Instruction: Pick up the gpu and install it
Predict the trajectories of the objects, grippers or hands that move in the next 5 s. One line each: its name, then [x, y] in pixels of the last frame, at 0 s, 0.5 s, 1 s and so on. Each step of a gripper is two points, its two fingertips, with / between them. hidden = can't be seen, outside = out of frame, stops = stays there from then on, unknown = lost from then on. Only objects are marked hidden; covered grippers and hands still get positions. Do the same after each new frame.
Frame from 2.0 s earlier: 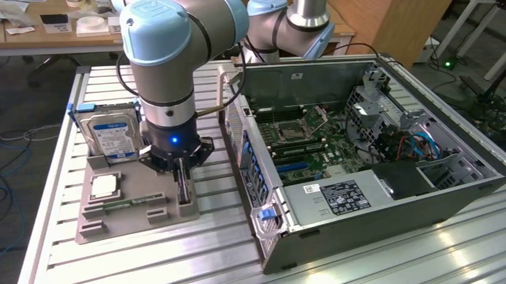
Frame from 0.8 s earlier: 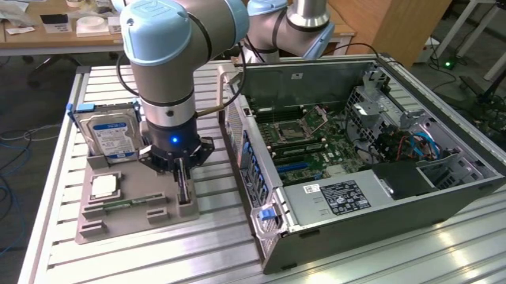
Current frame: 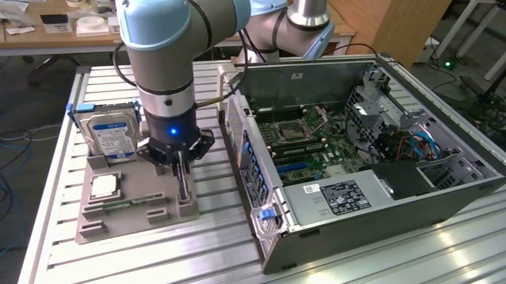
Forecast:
graphics card: [181, 169] [180, 164] [179, 160] [179, 155] [178, 151] [177, 147] [177, 142] [176, 138] [175, 133] [175, 129] [173, 122]
gripper: [185, 172]/[176, 174] [185, 168]/[175, 169] [184, 163]/[174, 165] [184, 160]/[174, 161] [183, 156]/[173, 157] [183, 152]/[172, 153] [183, 148]/[172, 149] [182, 143]/[171, 145] [181, 139]/[170, 140] [181, 135]/[170, 136] [180, 129]/[169, 130]

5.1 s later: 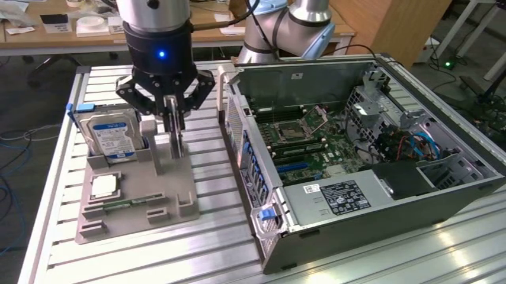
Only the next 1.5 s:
graphics card: [173, 121] [172, 113] [171, 104] [169, 95]
gripper: [180, 128]/[168, 129] [179, 121]/[167, 123] [178, 113]/[166, 115] [177, 106]/[165, 107]

